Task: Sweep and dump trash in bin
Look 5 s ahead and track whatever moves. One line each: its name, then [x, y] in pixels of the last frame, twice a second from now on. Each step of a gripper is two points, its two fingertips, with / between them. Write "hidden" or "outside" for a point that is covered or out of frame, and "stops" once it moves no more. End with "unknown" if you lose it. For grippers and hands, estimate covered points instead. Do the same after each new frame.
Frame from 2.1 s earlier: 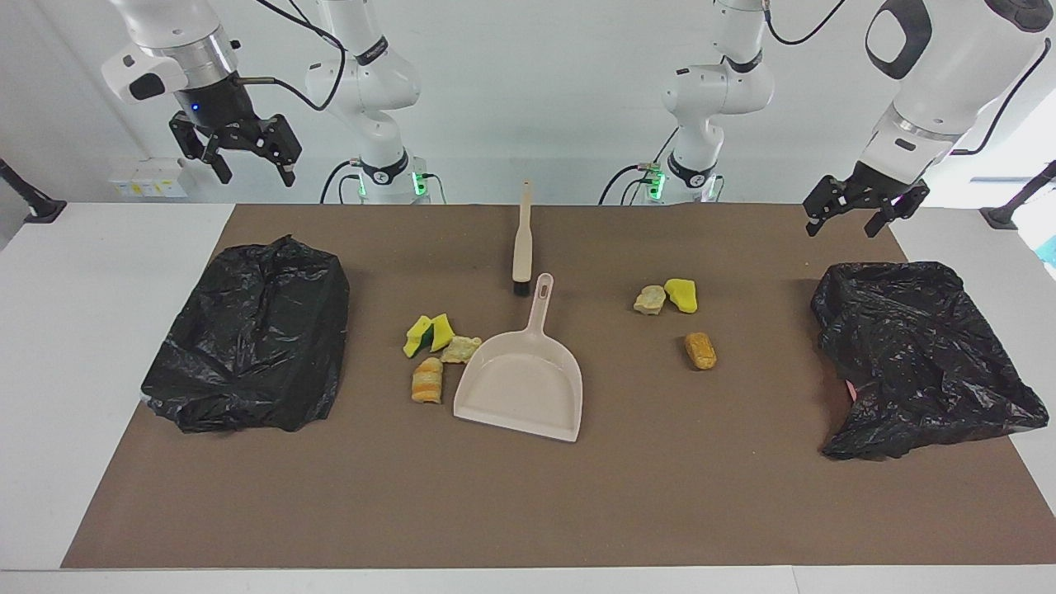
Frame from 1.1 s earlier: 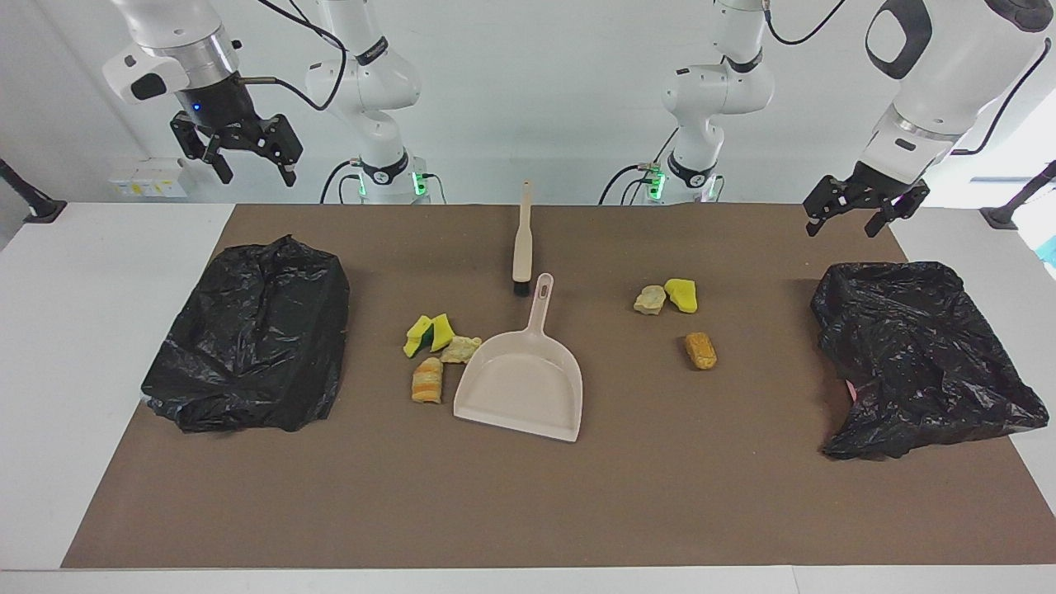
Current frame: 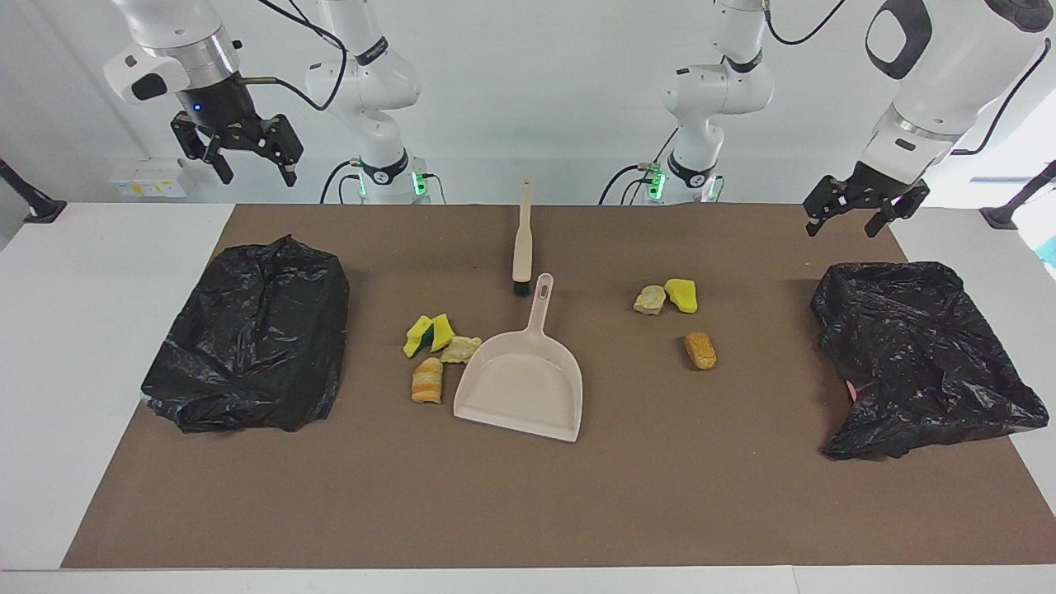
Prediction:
beige dustpan: [521, 376] [521, 376] [521, 376] [521, 376] [521, 376] [521, 376] [521, 376] [524, 378] [536, 385] [519, 383] [496, 351]
robot's left gripper: [813, 232]/[868, 232] [813, 232]/[868, 232] [813, 232]/[868, 232] [813, 232]/[868, 232] [813, 232]/[868, 232] [813, 232]/[868, 232] [812, 232]/[866, 232] [789, 231]/[845, 235] [724, 230]/[778, 238] [657, 235]/[706, 245] [608, 215]/[655, 227]
robot's right gripper: [231, 180]/[290, 183] [241, 186]/[299, 189] [290, 203]/[344, 205] [383, 231]/[436, 226] [505, 284]/[553, 281] [525, 309]/[569, 308] [525, 313]/[569, 313] [532, 319]/[555, 319] [522, 330]/[538, 328] [468, 331]/[482, 322] [432, 320]/[439, 306]

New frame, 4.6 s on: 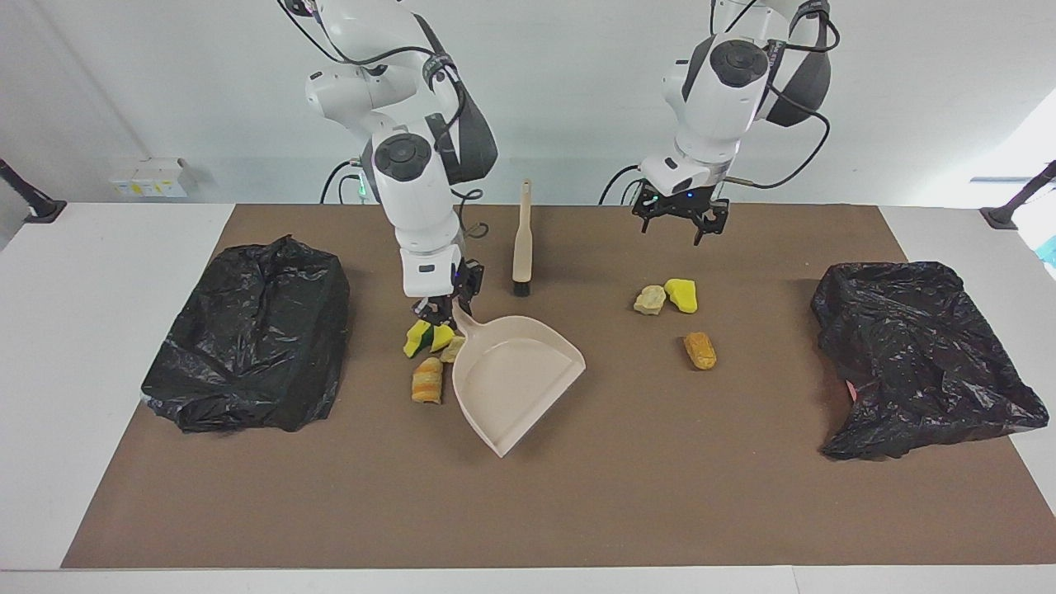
beige dustpan: [510, 373] [492, 343] [502, 348] [510, 351] [511, 351] [516, 350] [516, 350] [516, 350] [518, 349] [534, 337] [551, 329]
beige hand brush: [523, 246] [523, 246] [523, 246] [523, 246] [523, 246] [523, 246] [523, 246] [522, 247] [562, 254] [629, 273] [677, 281]
robot's left gripper: [646, 230]/[694, 241] [595, 214]/[641, 226] [541, 207]/[583, 220] [520, 210]/[558, 220] [512, 204]/[548, 213] [513, 216]/[545, 223] [514, 217]/[538, 223] [520, 218]/[531, 220] [553, 218]/[565, 218] [611, 241]/[622, 238] [657, 254]/[667, 249]
robot's right gripper: [453, 326]/[466, 316] [427, 321]/[434, 307] [439, 332]/[444, 318] [449, 337]/[453, 323] [452, 337]/[456, 323] [458, 338]/[461, 324] [458, 338]/[462, 324] [458, 338]/[462, 324] [458, 338]/[462, 324] [478, 327]/[480, 314] [498, 323]/[500, 310]

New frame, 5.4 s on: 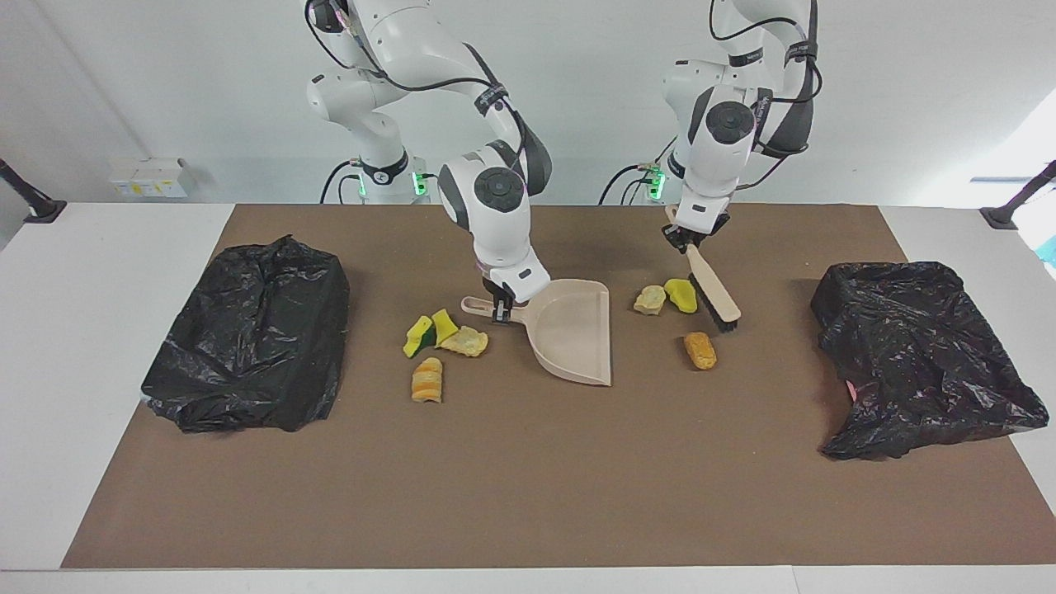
beige dustpan: [563, 327] [563, 327] [563, 327] [563, 327] [563, 327] [563, 327] [563, 327] [562, 327] [560, 327] [556, 329] [538, 325]
beige hand brush: [708, 280] [703, 290] [677, 303] [632, 305] [587, 301] [625, 274] [642, 263] [643, 275] [635, 303] [597, 307] [616, 289]
yellow-green sponge wedge: [681, 295] [676, 294] [650, 299] [620, 301] [607, 294] [609, 292] [612, 275] [616, 272] [621, 280] [618, 283] [607, 286]
pale bread chunk: [650, 300] [647, 299] [632, 294] [620, 291] [623, 293] [624, 294] [624, 294] [623, 295] [621, 298] [619, 306] [618, 307]
golden-brown bread piece: [700, 350] [700, 350] [679, 355] [635, 362] [597, 364] [592, 365] [592, 365] [592, 365] [592, 365] [587, 367] [573, 360]
robot's left gripper: [682, 251]/[693, 248] [678, 261]/[688, 257] [660, 282]/[670, 279] [604, 281]/[615, 278] [560, 264]/[572, 263] [602, 242]/[613, 239] [616, 226]/[625, 220] [614, 254]/[623, 249] [615, 279]/[624, 274] [561, 276]/[571, 273] [585, 260]/[595, 256]
robot's right gripper: [504, 323]/[506, 309] [504, 323]/[506, 310] [504, 323]/[505, 310] [504, 323]/[505, 310] [503, 323]/[505, 310] [503, 323]/[505, 310] [503, 323]/[505, 310] [503, 323]/[505, 310] [502, 324]/[503, 311] [496, 327]/[498, 313] [484, 330]/[484, 317]

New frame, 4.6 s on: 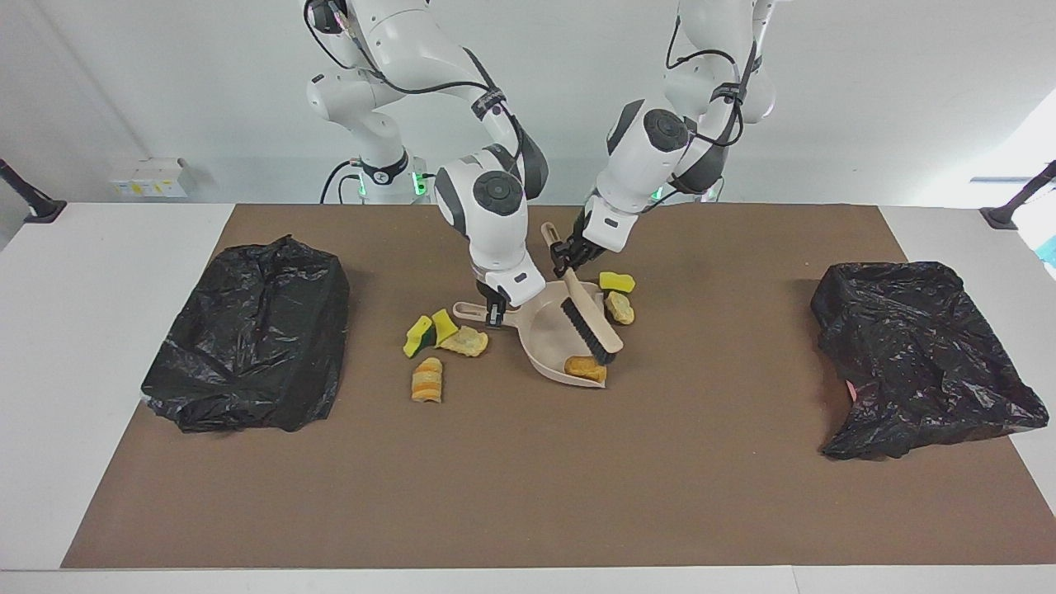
beige dustpan: [554, 330] [533, 323] [531, 303] [537, 306] [538, 307] [538, 307] [533, 307] [461, 299] [329, 290] [233, 284] [206, 284]
beige hand brush: [586, 305] [626, 283] [649, 259] [646, 273] [601, 285] [580, 290] [622, 281] [609, 259] [582, 245] stops
yellow-green sponge wedge: [617, 284] [604, 287] [604, 286] [604, 285] [564, 294] [531, 300] [527, 301] [458, 289] [329, 276] [240, 266] [228, 267]
pale bread chunk: [619, 307] [617, 307] [617, 307] [617, 307] [581, 312] [553, 317] [549, 318] [472, 312] [332, 303] [243, 296] [235, 300]
golden-brown bread piece: [586, 368] [568, 358] [567, 336] [570, 340] [562, 340] [554, 338] [548, 340] [460, 335] [309, 326] [220, 320] [218, 324]
robot's left gripper: [558, 275]/[568, 272] [601, 253]/[611, 249] [626, 228]/[636, 223] [621, 246]/[631, 242] [565, 254]/[576, 253] [554, 256]/[564, 255] [602, 245]/[613, 243] [603, 230]/[614, 228] [557, 212]/[568, 210] [558, 219]/[568, 217] [553, 231]/[589, 224]
robot's right gripper: [496, 327]/[498, 313] [475, 330]/[475, 316] [477, 306]/[476, 293] [482, 307]/[482, 294] [485, 306]/[486, 293] [485, 306]/[486, 293] [482, 306]/[483, 293] [407, 287]/[413, 274] [254, 262]/[266, 249] [144, 247]/[158, 235] [121, 260]/[129, 245]

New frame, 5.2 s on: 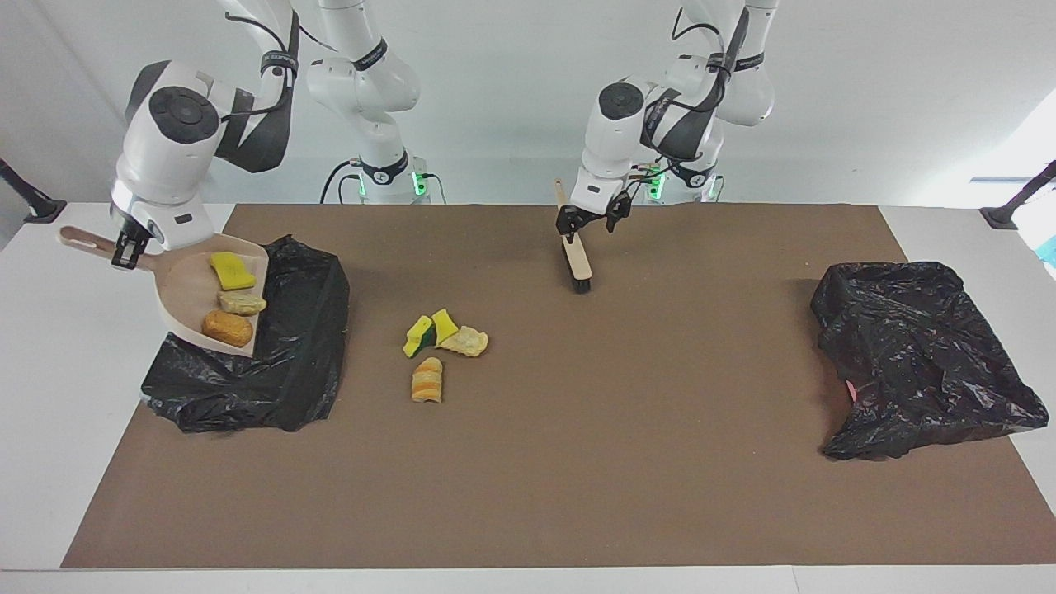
beige dustpan: [203, 287] [197, 285] [191, 271] [211, 273] [341, 279] [459, 313] [539, 377] [578, 419] stops
yellow-green sponge wedge: [233, 271] [244, 273] [259, 278] [255, 292] stops
pale bread chunk: [241, 304] [292, 320] stops
golden-brown bread piece: [226, 328] [276, 353] stops
robot's left gripper: [571, 242]/[608, 232] [655, 257]/[698, 251] [755, 252]/[800, 248] [822, 222]/[873, 215] [823, 231]/[876, 225] [823, 230]/[878, 226] [818, 229]/[873, 225] [817, 224]/[872, 220] [815, 222]/[870, 219] [798, 226]/[854, 226] [731, 263]/[787, 268]
robot's right gripper: [122, 267]/[128, 251] [126, 266]/[128, 249] [124, 239]/[127, 222] [135, 223]/[142, 207] [274, 221]/[287, 211] [420, 245]/[437, 241] [526, 313]/[543, 312] [560, 355]/[576, 353] [557, 341]/[601, 337] [527, 246]/[576, 238] [532, 207]/[572, 197]

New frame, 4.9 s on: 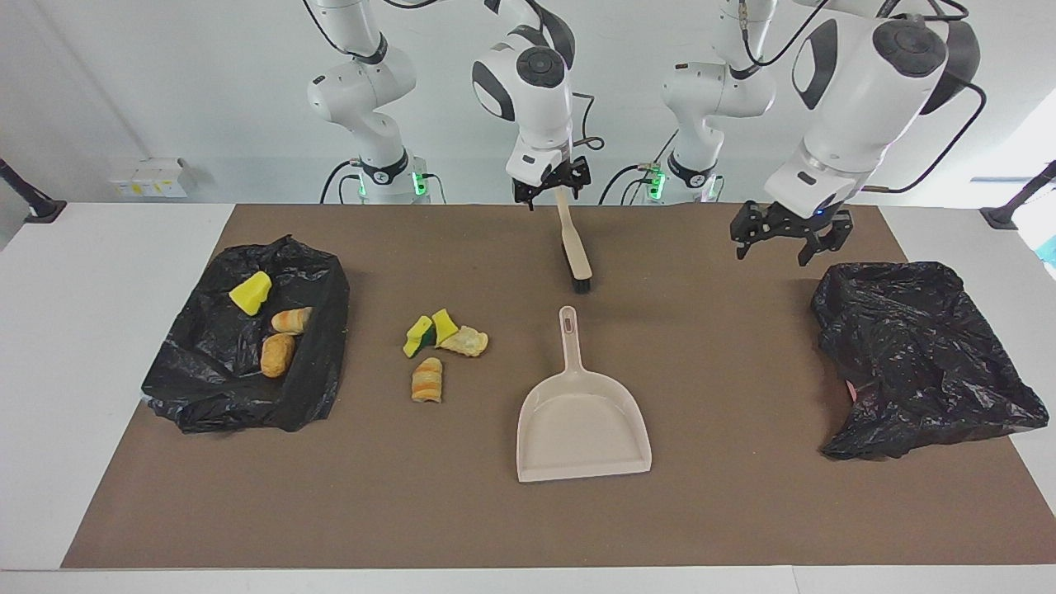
beige dustpan: [581, 421] [581, 421] [581, 421] [581, 421] [581, 419] [607, 424] [608, 397] [602, 371] [577, 340] [558, 323] [556, 323]
beige hand brush: [574, 244] [574, 244] [574, 244] [572, 244] [535, 246] [479, 265] [404, 301] [392, 320] [436, 320] [489, 310] [502, 298]
yellow-green sponge piece: [417, 335] [417, 335] [417, 335] [417, 335] [417, 335] [417, 335] [417, 335] [422, 333] [451, 321] [505, 306] [532, 294]
yellow-green sponge piece: [442, 327] [442, 327] [442, 327] [442, 327] [442, 327] [442, 327] [442, 327] [443, 326] [467, 313] [512, 305] [542, 307]
flat pale bread scrap: [464, 342] [464, 342] [464, 342] [464, 342] [464, 342] [464, 342] [464, 342] [464, 342] [475, 339] [514, 342] [530, 336]
striped croissant piece: [427, 381] [427, 381] [427, 381] [427, 381] [427, 381] [427, 381] [427, 381] [427, 381] [440, 385] [452, 389] [452, 389]
robot's left gripper: [745, 254]/[802, 260] [653, 303]/[705, 306] [577, 329]/[625, 327] [550, 341]/[595, 336] [563, 345]/[580, 343] [585, 344]/[601, 342] [631, 326]/[648, 330] [665, 316]/[677, 327] [641, 305]/[647, 318] [622, 298]/[626, 310] [617, 301]/[621, 313]
robot's right gripper: [533, 208]/[574, 198] [544, 210]/[581, 201] [551, 211]/[574, 205] [558, 214]/[568, 211] [521, 211]/[531, 210] [469, 225]/[481, 225] [391, 257]/[403, 256] [380, 281]/[392, 280] [429, 280]/[441, 279] [490, 272]/[501, 271] [523, 256]/[535, 254]

